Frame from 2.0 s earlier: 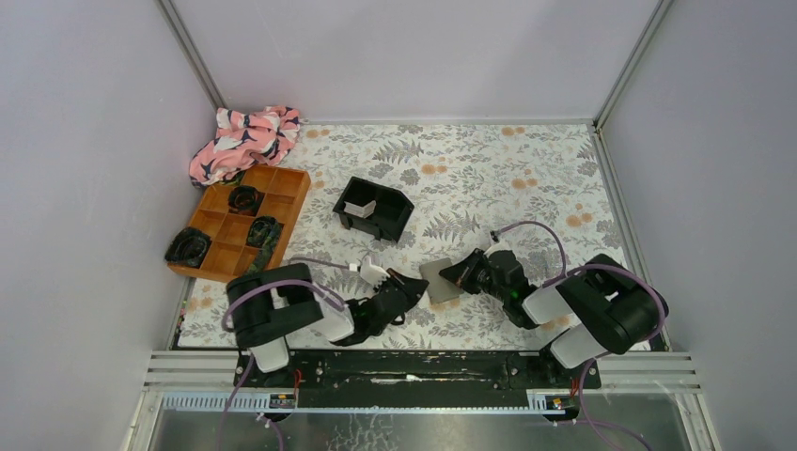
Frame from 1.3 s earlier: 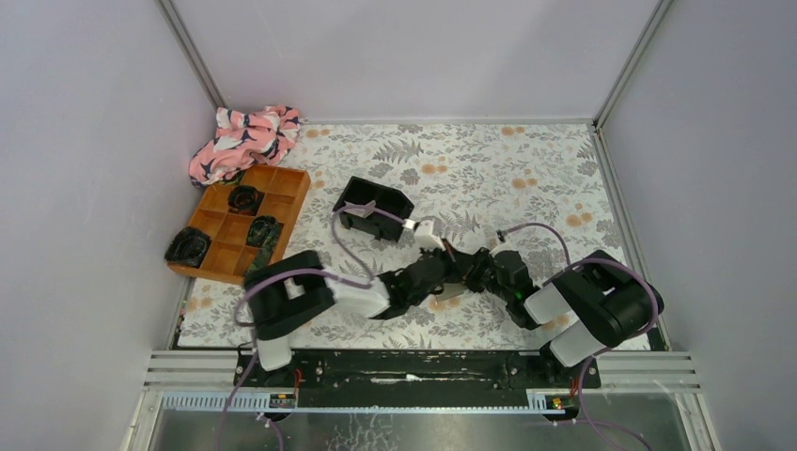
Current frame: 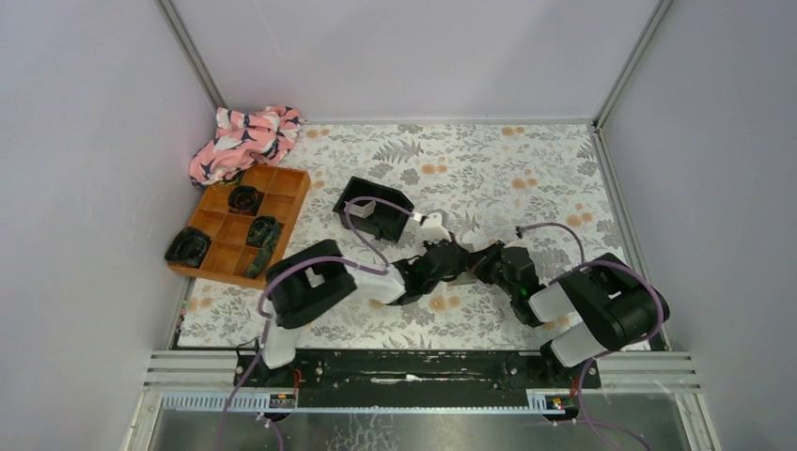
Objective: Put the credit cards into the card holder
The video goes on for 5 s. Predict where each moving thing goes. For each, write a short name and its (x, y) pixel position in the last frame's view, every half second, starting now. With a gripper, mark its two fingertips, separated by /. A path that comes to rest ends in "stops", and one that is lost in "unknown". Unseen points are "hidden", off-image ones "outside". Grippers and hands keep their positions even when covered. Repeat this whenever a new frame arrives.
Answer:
robot's left gripper: (466, 254)/(466, 254) (446, 271)/(446, 271) stops
robot's right gripper: (462, 259)/(462, 259) (462, 258)/(462, 258) (462, 261)/(465, 262) (467, 264)/(470, 265) (470, 259)/(473, 260) (481, 266)/(482, 266) (476, 266)/(481, 267) stops

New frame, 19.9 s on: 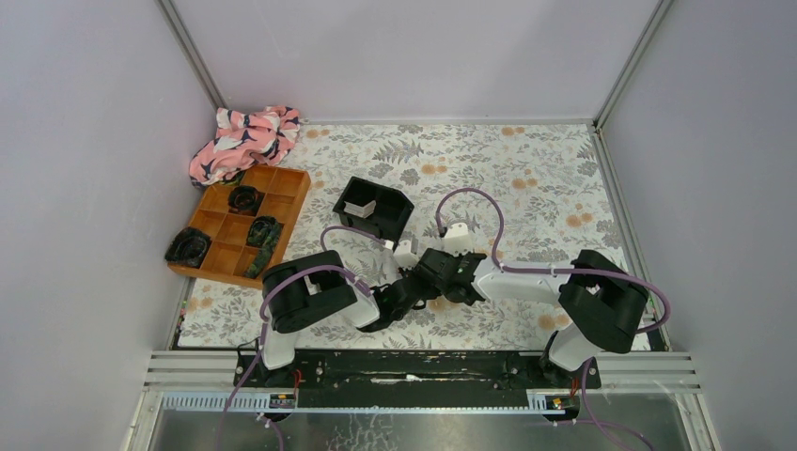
robot's right gripper: (466, 274)/(470, 273) (465, 275)/(468, 274) (466, 275)/(469, 275) (468, 274)/(470, 274) (472, 270)/(472, 270) (475, 268)/(478, 268) (467, 265)/(474, 265) (479, 263)/(486, 265) (489, 268)/(497, 272) (487, 269)/(495, 275) (477, 269)/(484, 276)

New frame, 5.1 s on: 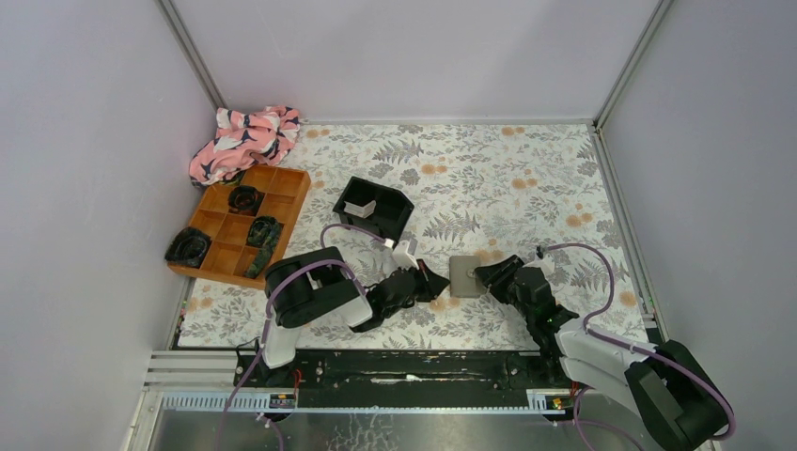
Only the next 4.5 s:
robot's left gripper: (447, 278)/(447, 278) (447, 276)/(447, 276) (450, 275)/(450, 275) (450, 275)/(450, 275) (450, 275)/(450, 275) (450, 275)/(450, 275) (450, 275)/(450, 275) (452, 274)/(452, 274) (448, 272)/(448, 272) (421, 264)/(424, 264)
robot's right gripper: (477, 268)/(484, 275) (475, 271)/(482, 277) (474, 272)/(482, 278) (475, 272)/(482, 278) (475, 271)/(482, 277) (475, 271)/(482, 276) (475, 270)/(481, 275) (475, 271)/(481, 275) (478, 270)/(488, 276) (480, 245)/(493, 249)

